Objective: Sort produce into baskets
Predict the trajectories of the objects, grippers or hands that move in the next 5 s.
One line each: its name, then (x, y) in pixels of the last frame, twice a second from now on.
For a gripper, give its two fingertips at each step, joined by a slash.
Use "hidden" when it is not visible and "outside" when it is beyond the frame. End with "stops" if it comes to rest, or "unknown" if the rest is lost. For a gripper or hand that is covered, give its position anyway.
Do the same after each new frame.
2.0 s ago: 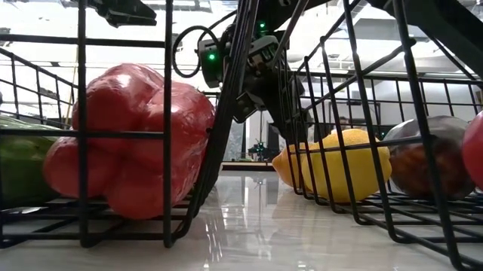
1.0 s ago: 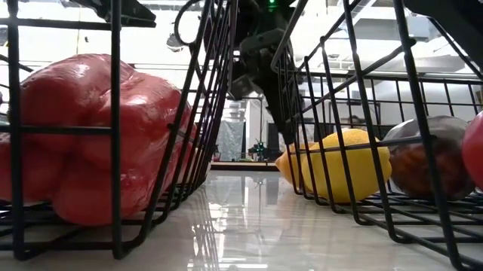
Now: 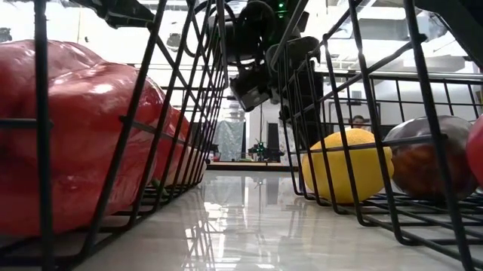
orange-yellow pear: hidden hidden hidden hidden hidden hidden (320, 168) (371, 107) (422, 47) (459, 42) hidden
robot's left gripper: (156, 26)/(156, 20) (156, 27)/(156, 21) (155, 28)/(155, 21) (155, 28)/(156, 21) (156, 31)/(157, 25) (157, 34)/(158, 29) (157, 34)/(158, 29) (158, 34)/(158, 28) (157, 34)/(158, 29) (169, 10)/outside (172, 12)/outside
robot's right gripper: (313, 147)/(312, 158) (323, 135)/(321, 143) (322, 128)/(321, 140) (325, 129)/(324, 145) (316, 138)/(313, 165) (342, 159)/(333, 180) (341, 171)/(334, 181) (334, 106)/(334, 121) (435, 10)/(428, 45) outside outside

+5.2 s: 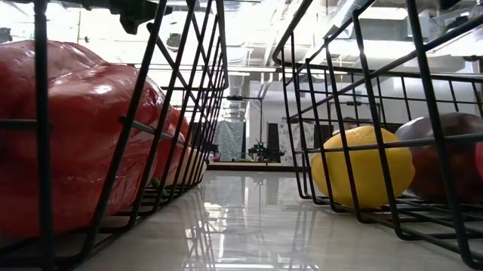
robot's left gripper: (172, 9)/outside outside (144, 23)/(141, 10) (133, 50)/(132, 40) (135, 65)/(134, 58) (131, 57)/(128, 52) (131, 59)/(128, 55) (131, 68)/(128, 66) stops
robot's right gripper: outside (456, 20)/(430, 61) (417, 73)/(402, 93) (408, 32)/(386, 63) (382, 54)/(369, 81) (361, 85)/(364, 103) (360, 98)/(368, 116) stops

